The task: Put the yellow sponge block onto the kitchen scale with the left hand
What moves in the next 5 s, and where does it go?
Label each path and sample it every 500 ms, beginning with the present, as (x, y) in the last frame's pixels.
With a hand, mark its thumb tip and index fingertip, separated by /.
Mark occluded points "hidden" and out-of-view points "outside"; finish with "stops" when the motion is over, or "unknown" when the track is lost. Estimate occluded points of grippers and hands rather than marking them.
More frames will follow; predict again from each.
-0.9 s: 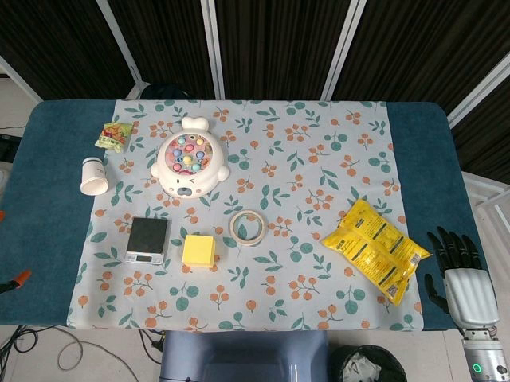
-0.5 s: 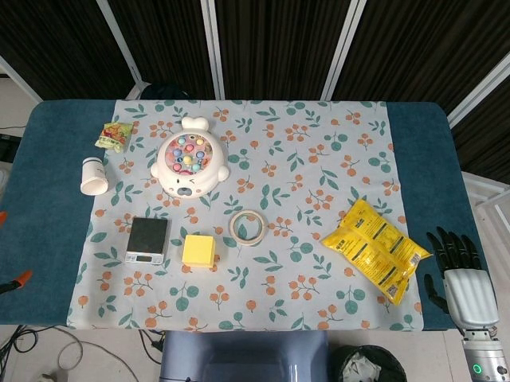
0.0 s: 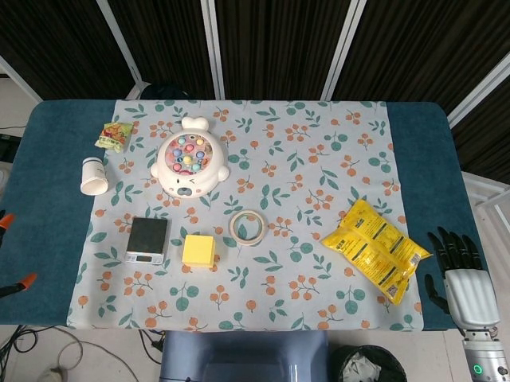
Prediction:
yellow sponge block: (198, 251) (198, 251) (198, 251) (198, 251) (198, 251) (195, 242) (161, 231) (136, 224) (136, 227) (139, 231) (141, 231)
left robot hand: (36, 275)/(14, 216) (87, 275)/(89, 213) (137, 275)/(154, 218) (170, 273)/(193, 221) (185, 269)/(207, 226) (185, 258)/(205, 223) (152, 248)/(170, 212) (127, 240)/(145, 204) (125, 241)/(147, 207) (129, 245)/(149, 211) (130, 246)/(150, 212)

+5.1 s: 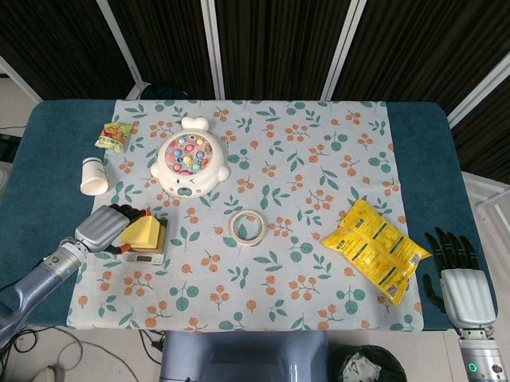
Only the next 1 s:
left robot hand: (130, 247)/(150, 213) (120, 249)/(148, 204) (95, 248)/(110, 192)

